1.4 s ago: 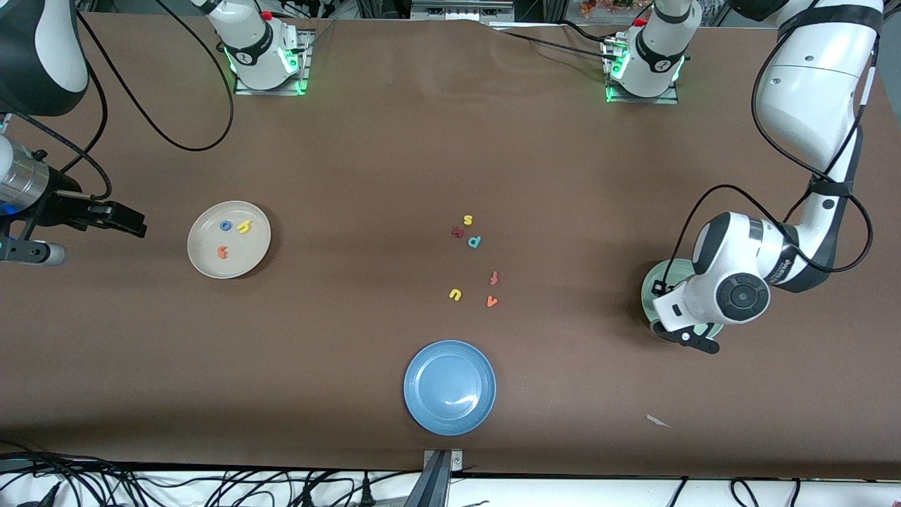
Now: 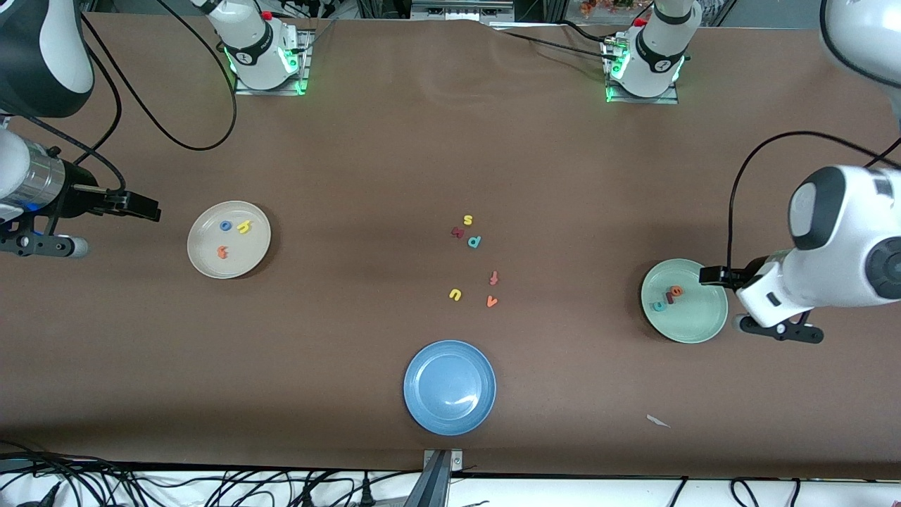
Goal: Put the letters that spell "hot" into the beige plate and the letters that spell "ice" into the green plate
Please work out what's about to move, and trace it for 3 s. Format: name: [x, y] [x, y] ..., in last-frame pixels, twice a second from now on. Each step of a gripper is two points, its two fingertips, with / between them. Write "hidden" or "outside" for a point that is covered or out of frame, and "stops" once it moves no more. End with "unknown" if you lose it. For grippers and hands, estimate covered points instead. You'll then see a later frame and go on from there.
robot's left gripper: [703, 279]/[748, 286] [716, 246]/[764, 250] [734, 210]/[787, 214] [751, 190]/[807, 194] [752, 185]/[807, 189] stops

